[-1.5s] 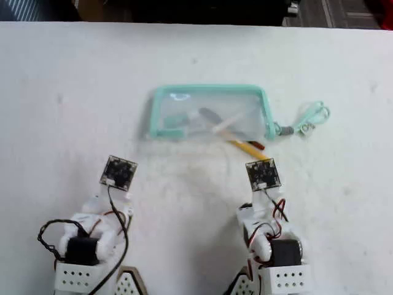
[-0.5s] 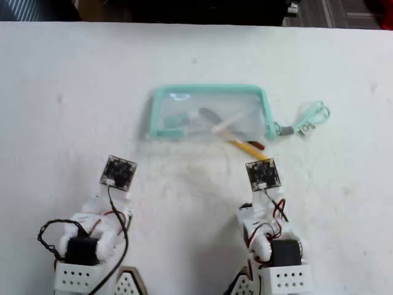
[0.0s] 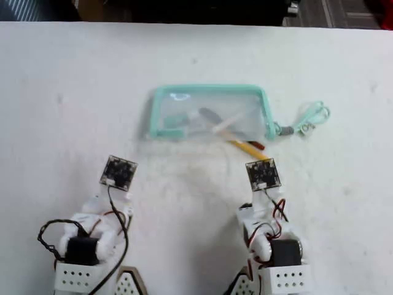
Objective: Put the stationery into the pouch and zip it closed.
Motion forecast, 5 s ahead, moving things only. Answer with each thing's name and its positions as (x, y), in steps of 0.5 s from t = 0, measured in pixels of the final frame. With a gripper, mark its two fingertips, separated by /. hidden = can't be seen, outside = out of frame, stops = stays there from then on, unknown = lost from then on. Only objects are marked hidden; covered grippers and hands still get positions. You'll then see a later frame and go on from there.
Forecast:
left gripper: (121, 187)/(125, 189) (121, 187)/(125, 189) (121, 187)/(125, 189) (121, 187)/(125, 189) (121, 187)/(125, 189) (121, 187)/(125, 189) (121, 187)/(125, 189) (121, 187)/(125, 189) (121, 187)/(125, 189) (120, 185)/(124, 186) (118, 180)/(122, 181)

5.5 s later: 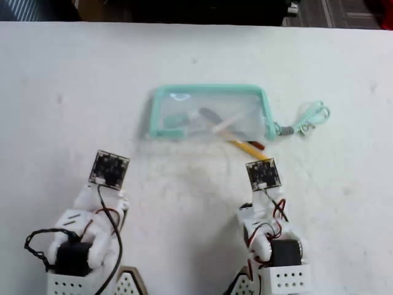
left gripper: (116, 174)/(120, 175) (128, 169)/(132, 170) (138, 158)/(142, 159) (127, 144)/(129, 146) (115, 139)/(118, 140) (111, 140)/(114, 141) (115, 139)/(118, 139) (123, 136)/(126, 137) (130, 134)/(134, 135) stops
right gripper: (257, 190)/(260, 189) (257, 190)/(260, 189) (257, 190)/(260, 189) (264, 184)/(268, 184) (275, 173)/(278, 172) (277, 163)/(280, 163) (272, 163)/(276, 162) (265, 163)/(269, 162) (259, 163)/(262, 161) (257, 154)/(262, 152) (258, 143)/(263, 140)

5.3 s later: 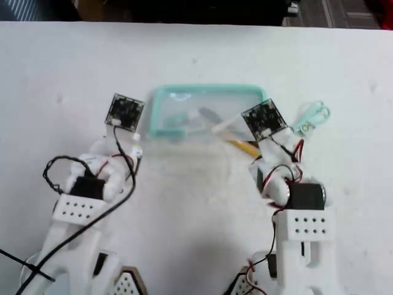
translucent pouch with teal zipper: (211, 113) (211, 113) (211, 113) (211, 113) (211, 113) (210, 108) (188, 93) (190, 84) (195, 83) (194, 108) (235, 167)
left gripper: (130, 135)/(134, 136) (130, 135)/(134, 136) (130, 135)/(134, 136) (132, 136)/(136, 137) (134, 138)/(138, 139) (134, 138)/(139, 139) (131, 137)/(143, 145) (112, 142)/(130, 148) (90, 147)/(113, 149) (73, 147)/(95, 146) (53, 152)/(76, 145)
right gripper: (258, 136)/(264, 133) (296, 106)/(311, 102) (289, 119)/(305, 118) (278, 127)/(292, 130) (275, 127)/(284, 132) (274, 116)/(279, 118) (246, 91)/(250, 89) (220, 61)/(224, 58) (199, 34)/(204, 30) (196, 28)/(207, 22) (203, 44)/(235, 26)

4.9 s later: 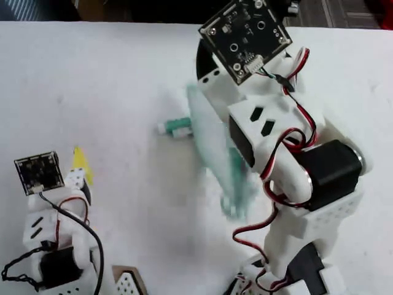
translucent pouch with teal zipper: (226, 147) (245, 189) (246, 189) (245, 189) (245, 189) (245, 189) (241, 184) (238, 179) (236, 175) (234, 172) (233, 168)
right gripper: (201, 37)/(232, 22) (225, 70)/(258, 49) (231, 114)/(255, 97) (237, 157)/(253, 148) (256, 193)/(267, 194) (274, 230)/(281, 240) (263, 227)/(268, 226) (252, 224)/(255, 212) (237, 235)/(237, 222) (223, 246)/(218, 232) (211, 255)/(204, 240)

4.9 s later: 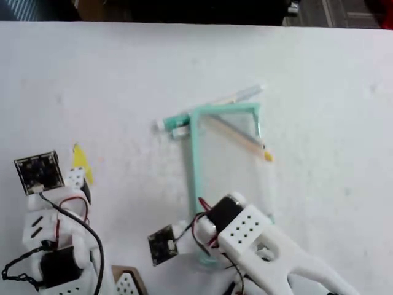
translucent pouch with teal zipper: (233, 168) (233, 168) (233, 168) (206, 167) (200, 125) (196, 127) (196, 137) (197, 150) (188, 168) (174, 187) (179, 178)
right gripper: (211, 254)/(204, 240) (212, 256)/(206, 242) (214, 254)/(211, 249) (185, 219)/(184, 214) (188, 134)/(193, 127) (187, 44)/(196, 38) (187, 42)/(198, 36) (188, 62)/(199, 57) (169, 86)/(179, 80) (141, 110)/(149, 104) (164, 107)/(173, 100)

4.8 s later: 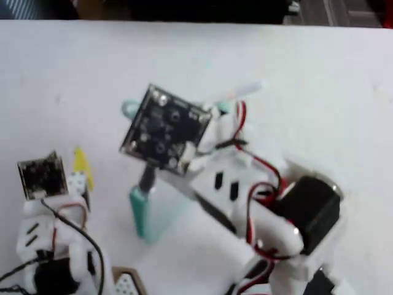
translucent pouch with teal zipper: (172, 184) (190, 168) (185, 187) (190, 197) (202, 187) (201, 187) (199, 186) (194, 186) (187, 184) (179, 179) (186, 179)
left gripper: (55, 151)/(78, 147) (50, 152)/(75, 149) (76, 149)/(99, 148) (69, 148)/(93, 148) (71, 147)/(97, 149) (114, 151)/(148, 166) (157, 155)/(199, 183) (175, 149)/(216, 182) (176, 137)/(212, 169) (139, 151)/(182, 176) (111, 154)/(158, 171)
right gripper: (138, 115)/(147, 109) (202, 95)/(212, 87) (214, 78)/(227, 71) (217, 62)/(228, 57) (218, 57)/(228, 52) (204, 61)/(214, 56) (190, 65)/(201, 59) (182, 86)/(193, 79) (177, 120)/(190, 110) (181, 123)/(194, 112) (189, 120)/(200, 111)

